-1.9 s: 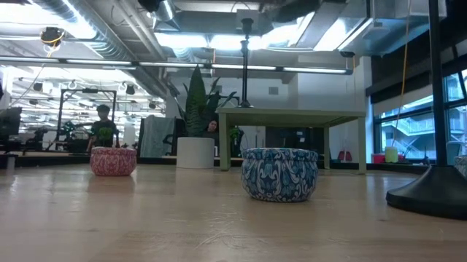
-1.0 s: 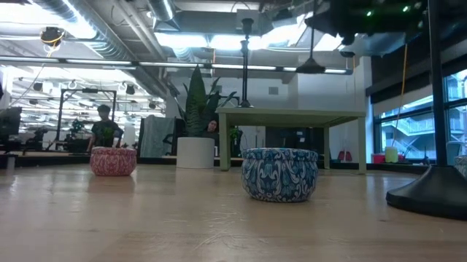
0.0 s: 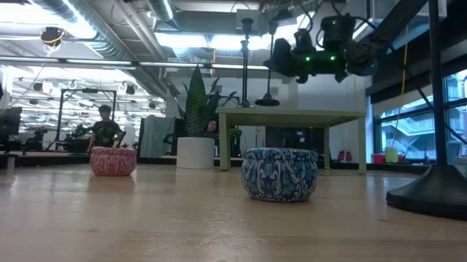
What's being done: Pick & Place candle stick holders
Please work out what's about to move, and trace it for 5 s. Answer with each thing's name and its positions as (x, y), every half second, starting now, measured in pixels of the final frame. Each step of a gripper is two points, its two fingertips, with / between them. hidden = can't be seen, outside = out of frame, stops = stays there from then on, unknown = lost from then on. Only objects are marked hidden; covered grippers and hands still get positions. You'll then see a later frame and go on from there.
shorter black candlestick holder: (270, 65) (271, 78) stops
robot's right gripper: (264, 65)/(264, 65) (264, 79)/(265, 79) (264, 81)/(265, 82) (262, 80)/(266, 82) (261, 74)/(268, 77) (273, 61)/(282, 62) (271, 48)/(278, 49) (290, 7)/(289, 9) outside outside outside

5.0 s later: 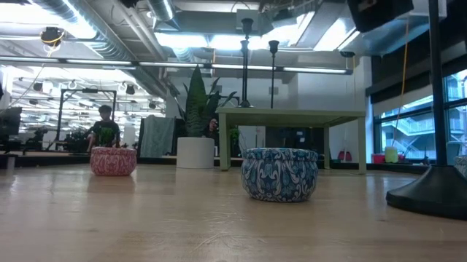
tall black candlestick holder: (439, 109) (439, 109) (390, 91) (311, 62) (292, 56) (278, 61) (278, 65) stops
dark blue patterned candle tin: (279, 175) (279, 175) (267, 174) (249, 173) stops
robot's right gripper: outside outside/(394, 25) (388, 0)/(382, 5) outside (276, 17)/(276, 17) (269, 53)/(270, 54) (266, 64)/(267, 65) (264, 63)/(269, 66) (264, 62)/(269, 65) (275, 50)/(279, 53) (304, 54)/(306, 58)

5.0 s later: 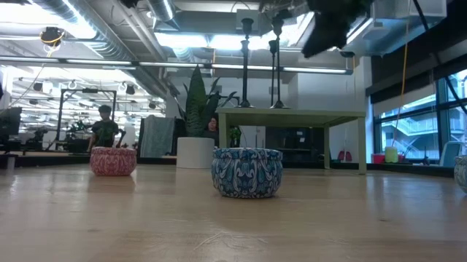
pale blue patterned candle tin: (466, 175) (466, 175) (466, 175) (466, 175) (466, 175) hidden hidden hidden (447, 116) (396, 87) (379, 63)
robot's right gripper: (304, 54)/(306, 58) (350, 53)/(347, 66) (406, 37)/(393, 66) outside/(446, 102) outside outside outside outside outside/(434, 126) (397, 78)/(379, 83) (376, 60)/(367, 64)

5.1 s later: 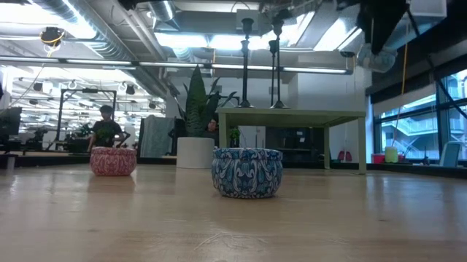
pale blue patterned candle tin: (377, 58) (378, 49) (361, 63) (349, 77) (333, 104) (326, 110) stops
robot's left gripper: outside outside outside outside outside outside outside outside (167, 11)/(164, 4) (164, 20)/(159, 11) (164, 21)/(159, 11)
robot's right gripper: (375, 53)/(370, 58) (370, 42)/(387, 47) (349, 62)/(371, 64) (332, 72)/(354, 76) (320, 103)/(340, 106) (312, 107)/(332, 111) (312, 107)/(333, 112) (320, 75)/(340, 80) (350, 31)/(369, 43) (353, 38)/(360, 72) (335, 51)/(317, 87)

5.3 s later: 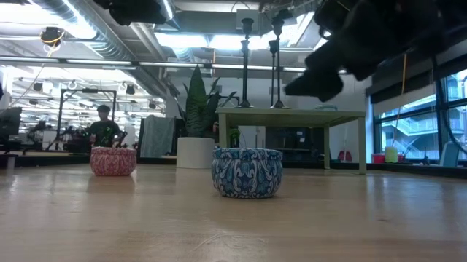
dark blue patterned candle tin: (247, 173) (247, 173) (247, 173) (246, 173) (244, 172) (241, 172) (238, 172) (237, 172) (238, 173) (238, 172) (246, 152)
robot's left gripper: (163, 21)/(159, 12) (163, 23)/(158, 13) (160, 24)/(154, 14) (158, 28)/(152, 19) stops
robot's right gripper: (304, 67)/(284, 93) (266, 97)/(245, 119) (255, 126)/(231, 137) (263, 159)/(237, 163) (258, 159)/(236, 162) (254, 156)/(236, 159) (247, 146)/(229, 152) (245, 134)/(225, 146) (223, 147)/(203, 158) (236, 176)/(216, 180) (236, 173)/(219, 179)

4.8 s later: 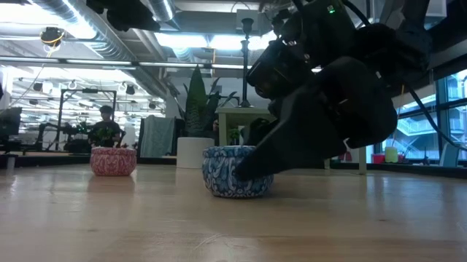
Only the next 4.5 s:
dark blue patterned candle tin: (238, 172) (259, 122) (290, 78) (330, 56) (337, 59) (338, 81) (339, 105) stops
robot's right gripper: (236, 176)/(218, 180) (246, 162)/(227, 170) (291, 48)/(271, 79) (319, 61)/(327, 65) (323, 62)/(345, 64) (328, 93)/(351, 93) (325, 106)/(348, 108) (322, 106)/(344, 108) stops

